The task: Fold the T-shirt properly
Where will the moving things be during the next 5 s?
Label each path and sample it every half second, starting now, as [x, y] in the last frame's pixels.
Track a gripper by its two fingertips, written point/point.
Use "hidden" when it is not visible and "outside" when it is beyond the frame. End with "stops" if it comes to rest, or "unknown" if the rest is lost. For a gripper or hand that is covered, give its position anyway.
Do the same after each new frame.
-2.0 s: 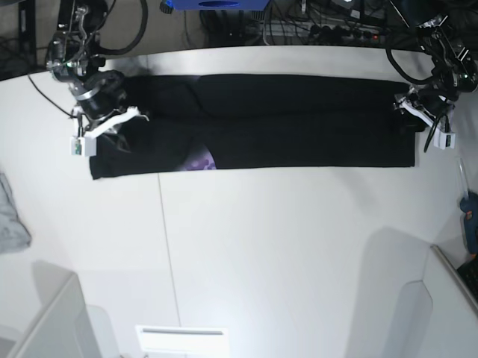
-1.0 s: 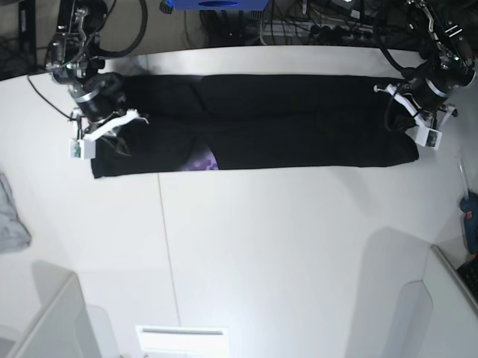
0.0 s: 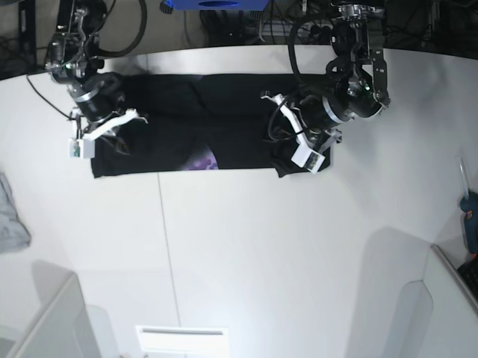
black T-shirt with sun print: [212, 123] [208, 123] [208, 123] [207, 123] [206, 123] [206, 123] [206, 123] [206, 123] [206, 123] [205, 125] [202, 129]
robot's left gripper: [267, 139]/[264, 137] [246, 134]/[244, 133] [245, 139]/[243, 138] [234, 131]/[232, 129] [234, 131]/[232, 129] [238, 140]/[217, 127] [211, 136]/[193, 119] [321, 147]/[321, 147] [373, 122]/[373, 122] [338, 116]/[338, 116] [310, 118]/[310, 118]
robot's right gripper: [125, 157]/[125, 157] [124, 157]/[124, 157] [123, 159]/[123, 159] [123, 161]/[123, 161] [124, 155]/[124, 155] [124, 157]/[124, 157] [124, 157]/[124, 156] [99, 161]/[86, 154] [96, 154]/[78, 143] [112, 143]/[94, 134] [128, 138]/[108, 131]

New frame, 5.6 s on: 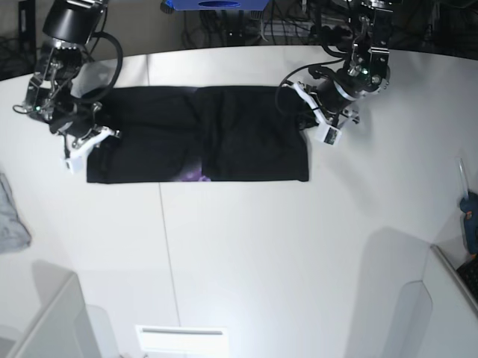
black T-shirt with sun print: [199, 134] [176, 140] [178, 143] [192, 142] [204, 142] [208, 142] [215, 142] stops
robot's left gripper: [290, 126]/[290, 126] [264, 134]/[264, 134] [253, 136]/[253, 136] [248, 132]/[247, 132] [248, 131]/[247, 131] [247, 131]/[247, 131] [249, 130]/[249, 130] [249, 128]/[249, 128] [249, 128]/[249, 127] [298, 116]/[298, 116] [375, 97]/[375, 97]
robot's right gripper: [114, 145]/[112, 144] [95, 156]/[93, 155] [112, 165]/[110, 165] [146, 163]/[144, 163] [168, 159]/[166, 158] [178, 161]/[175, 160] [207, 163]/[205, 162] [226, 160]/[224, 160] [224, 161]/[222, 160] [225, 159]/[222, 158] [232, 161]/[218, 158]

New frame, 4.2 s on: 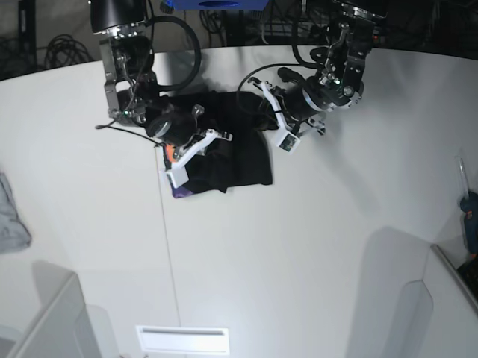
black T-shirt with sun print: [217, 142] [217, 142] [218, 141] [219, 140] [223, 140] [224, 140] [224, 140] [223, 140] [223, 139] [224, 133] [226, 128]
robot's left gripper: [255, 126]/[255, 126] [333, 107]/[333, 107] [387, 100]/[387, 100] [387, 99]/[387, 99] [385, 99]/[385, 99] [368, 116]/[347, 109] [298, 139]/[272, 127] [268, 146]/[243, 140] [248, 147]/[242, 146] [266, 150]/[261, 148] [243, 152]/[239, 147]
robot's right gripper: [224, 159]/[222, 159] [229, 159]/[216, 156] [251, 154]/[237, 154] [271, 154]/[256, 154] [292, 153]/[287, 154] [218, 166]/[218, 166] [198, 159]/[197, 159] [168, 157]/[167, 157] [146, 155]/[145, 155] [145, 149]/[145, 149] [121, 131]/[120, 131]

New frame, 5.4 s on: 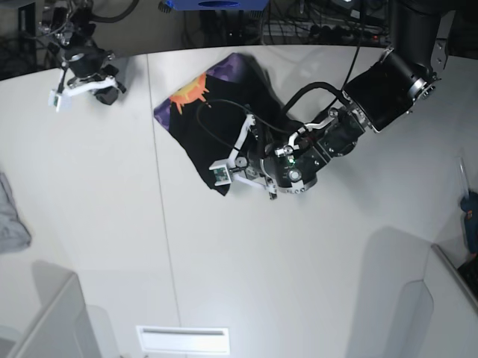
robot's left gripper: [240, 150]/[238, 144] [242, 154]/[243, 147] [224, 154]/[225, 147] [222, 152]/[223, 145] [212, 174]/[219, 144] [217, 229]/[215, 196] [270, 207]/[270, 206] [310, 142]/[310, 142] [341, 80]/[341, 80] [342, 19]/[341, 19] outside
robot's right gripper: [107, 107]/[106, 106] [116, 93]/[116, 92] [117, 102]/[117, 101] [117, 103]/[116, 103] [121, 100]/[120, 100] [120, 99]/[120, 99] [88, 104]/[88, 104] [87, 83]/[87, 83] [99, 33]/[99, 34] outside outside

